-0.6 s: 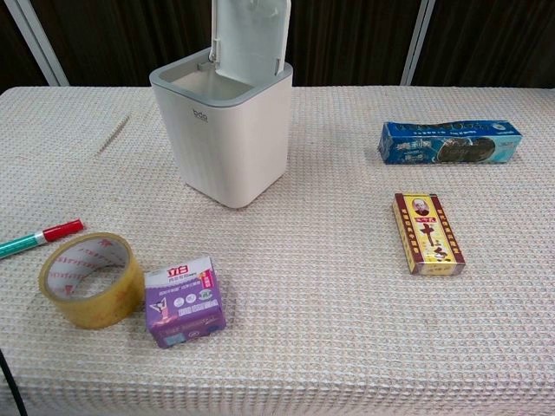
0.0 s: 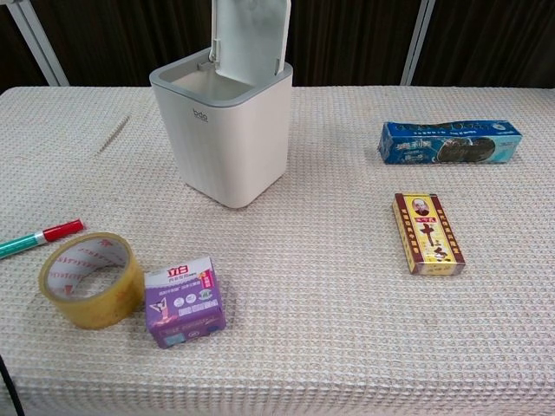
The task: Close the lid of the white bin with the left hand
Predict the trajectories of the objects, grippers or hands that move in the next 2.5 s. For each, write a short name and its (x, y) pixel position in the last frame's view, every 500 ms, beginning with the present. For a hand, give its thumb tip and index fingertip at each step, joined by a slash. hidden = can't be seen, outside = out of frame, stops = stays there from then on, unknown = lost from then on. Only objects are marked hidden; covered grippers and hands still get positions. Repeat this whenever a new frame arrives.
white bin lid: (251, 33) (246, 31) (234, 47) (222, 73) stops
left robot hand: outside (282, 23)/(293, 0) (252, 57)/(269, 19) (213, 105)/(238, 48) (171, 84)/(195, 33) (104, 41)/(130, 0)

